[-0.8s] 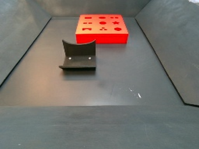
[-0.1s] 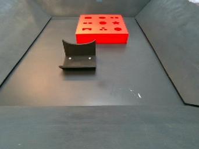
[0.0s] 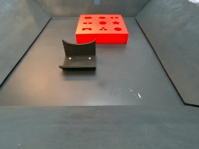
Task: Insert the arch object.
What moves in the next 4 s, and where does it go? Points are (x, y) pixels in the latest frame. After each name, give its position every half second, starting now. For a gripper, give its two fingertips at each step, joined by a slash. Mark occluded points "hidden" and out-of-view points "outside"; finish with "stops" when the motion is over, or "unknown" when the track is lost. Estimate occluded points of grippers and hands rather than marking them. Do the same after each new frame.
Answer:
blue arch peg: (97, 1) (93, 2) (93, 4) (90, 7) (87, 9) (85, 12) (85, 14) (86, 16) (87, 19)
robot gripper: outside outside outside outside (86, 9)/(86, 7) (85, 10)/(85, 8) (84, 13)/(85, 11) (86, 15)/(86, 13) (87, 18)/(87, 16)

